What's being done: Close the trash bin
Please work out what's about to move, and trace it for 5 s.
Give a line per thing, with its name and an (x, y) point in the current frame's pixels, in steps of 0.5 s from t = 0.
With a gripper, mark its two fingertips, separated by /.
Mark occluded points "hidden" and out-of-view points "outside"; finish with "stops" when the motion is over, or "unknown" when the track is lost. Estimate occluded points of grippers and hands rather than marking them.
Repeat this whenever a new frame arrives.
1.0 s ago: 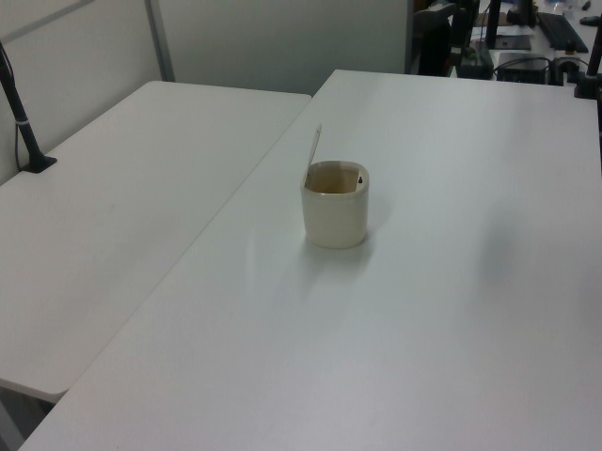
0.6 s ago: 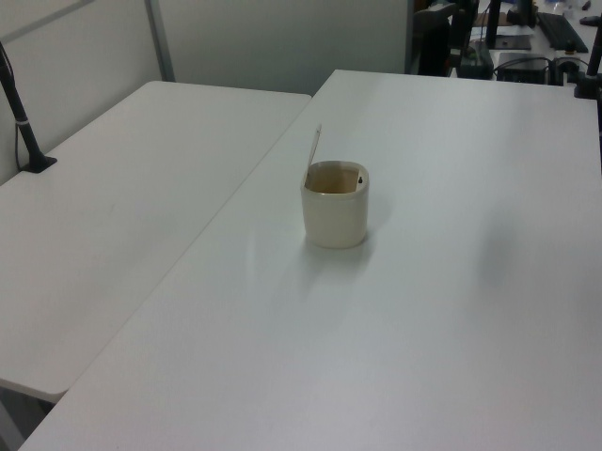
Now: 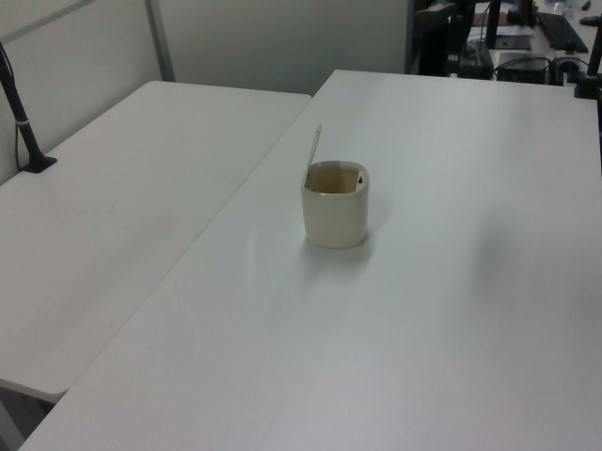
cream trash bin lid: (312, 154) (312, 154) (312, 154) (312, 154) (312, 154) (314, 154) (323, 161) (332, 173) stops
gripper: (458, 54)/(451, 73) (410, 78)/(405, 82) (345, 91)/(345, 91) (304, 103)/(304, 103) (300, 121)/(299, 121) (306, 136)/(305, 136) (332, 146)/(332, 146) (348, 163)/(348, 163) (353, 179)/(353, 179) (356, 170)/(355, 170) (402, 121)/(380, 125)

